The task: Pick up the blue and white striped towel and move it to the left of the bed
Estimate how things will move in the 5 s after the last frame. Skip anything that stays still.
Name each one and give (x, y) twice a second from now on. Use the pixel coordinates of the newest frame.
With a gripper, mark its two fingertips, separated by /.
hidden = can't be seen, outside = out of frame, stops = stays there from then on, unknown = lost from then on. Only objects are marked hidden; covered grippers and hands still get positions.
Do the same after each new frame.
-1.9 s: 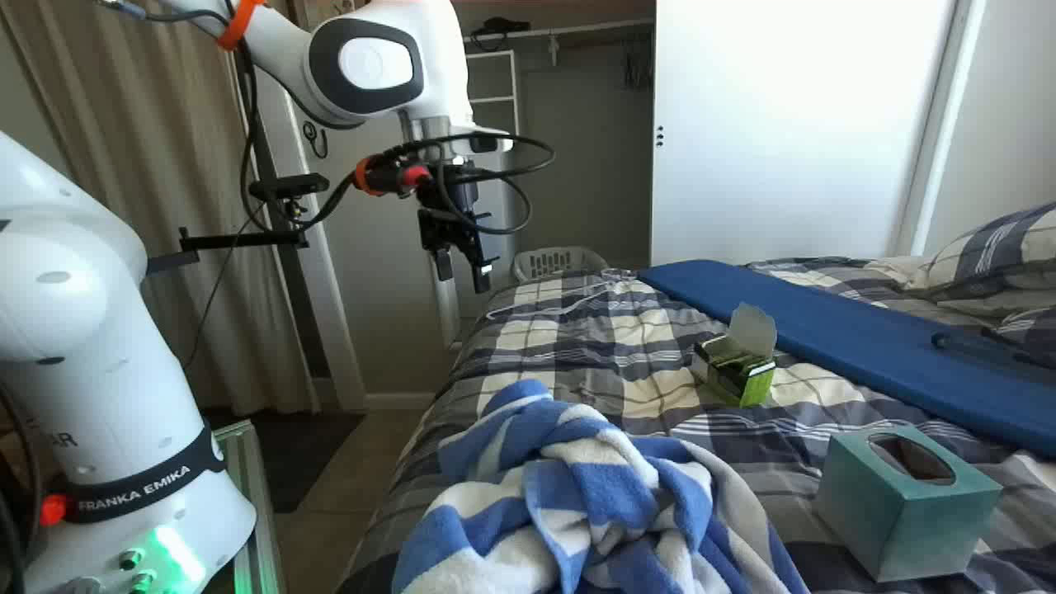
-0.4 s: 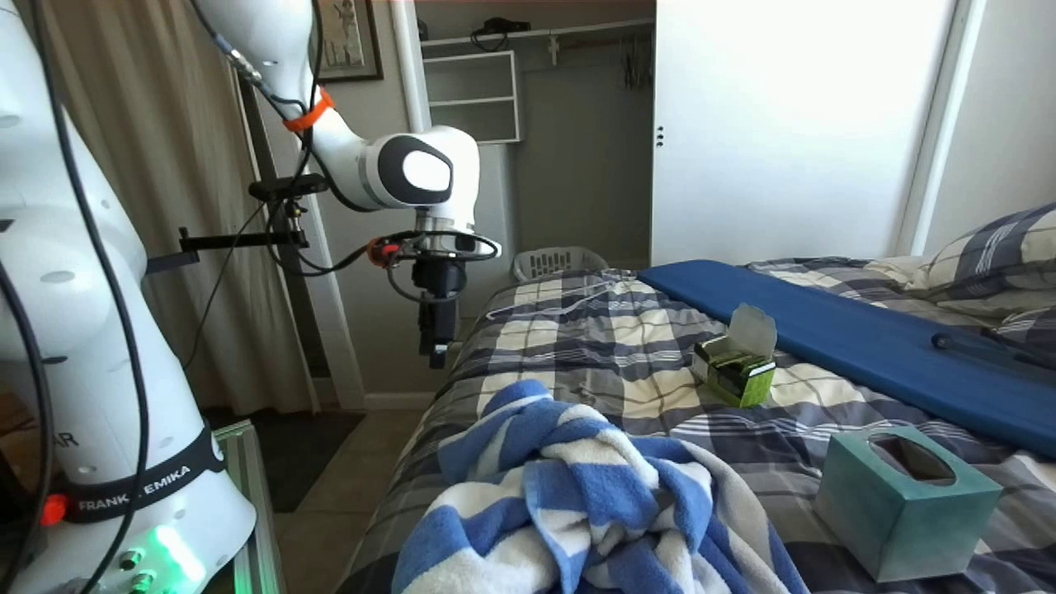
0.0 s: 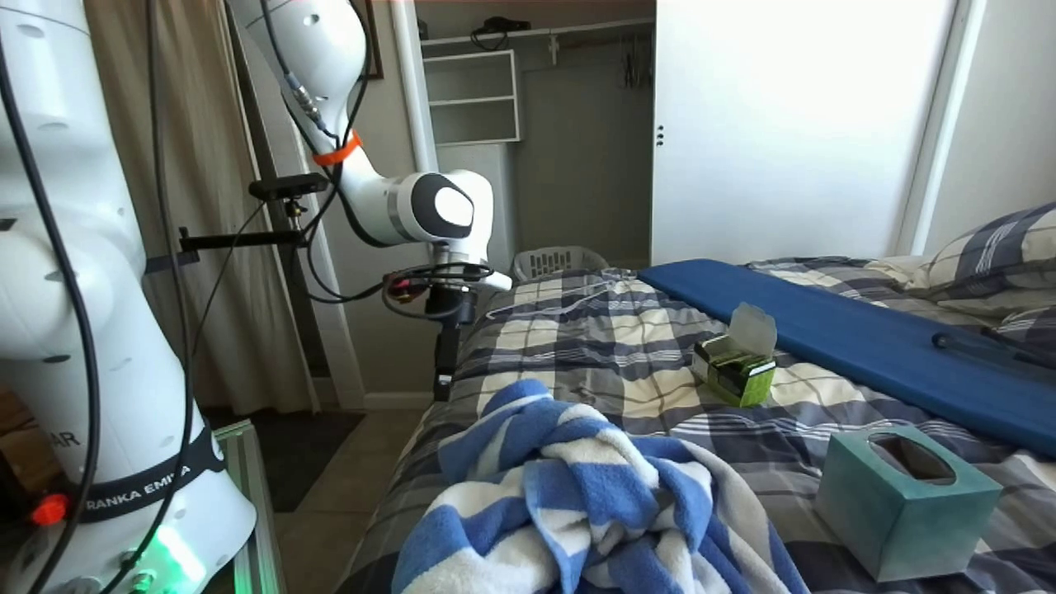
gripper: (444, 400)/(442, 393) (448, 401)/(447, 395) (473, 423)/(472, 409) (459, 449)/(462, 433) (444, 436)/(451, 426) (441, 433)/(452, 431) (453, 452)/(461, 450) (453, 451)/(455, 451) (455, 434)/(456, 434) (520, 333)/(520, 333) (543, 289)/(543, 289)

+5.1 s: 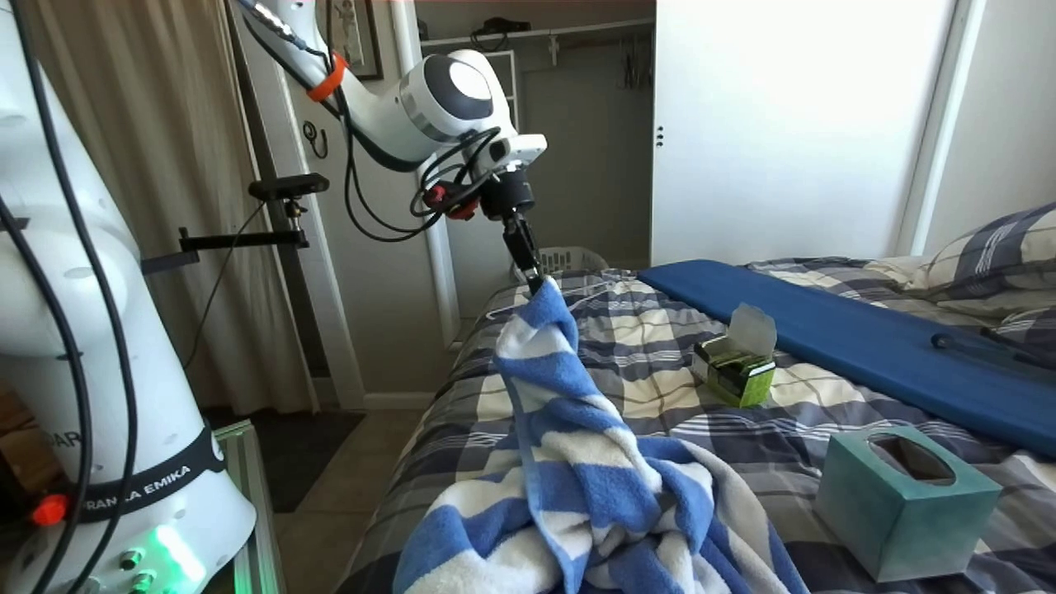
blue and white striped towel: (589, 498) (591, 492) (587, 483) (583, 474) (582, 471) (584, 466) (591, 460) (595, 456) (594, 455) (593, 459) (594, 468)
gripper: (542, 292)/(543, 292) (556, 275)/(556, 275) (574, 211)/(574, 210) (582, 184)/(582, 183) (595, 180)/(595, 179) (601, 178)/(601, 177) (619, 176)/(619, 175) (635, 176)/(638, 173) (609, 186)/(627, 170) (607, 188)/(636, 165) (613, 220)/(638, 199)

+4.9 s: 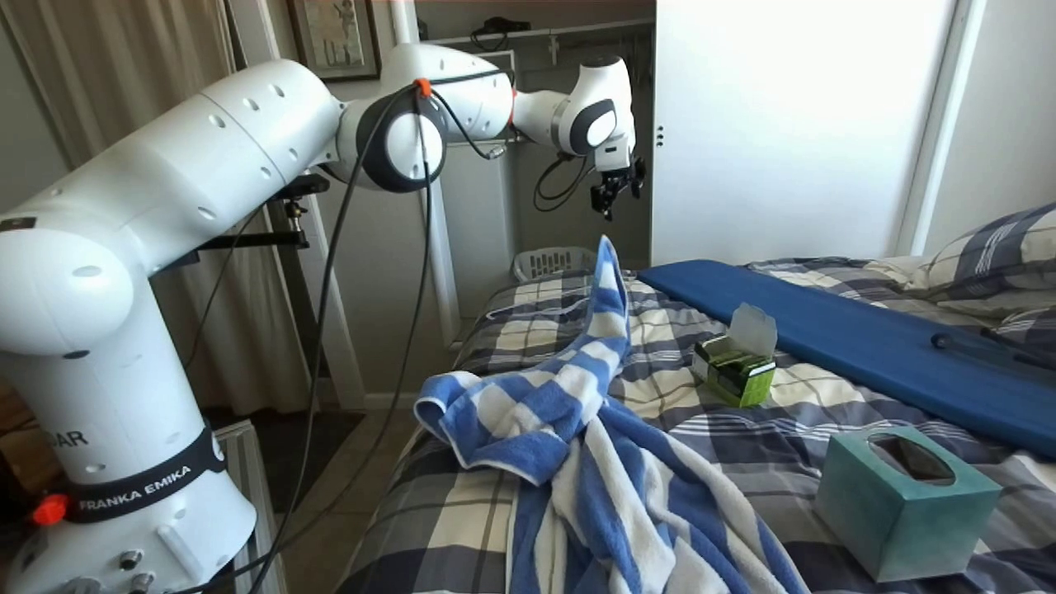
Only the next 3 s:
gripper: (611, 219)/(637, 198) (603, 226)/(627, 208) (581, 221)/(598, 208) (618, 246)/(626, 240) (628, 242)/(623, 233) (595, 215)/(588, 205) (587, 216)/(581, 206)

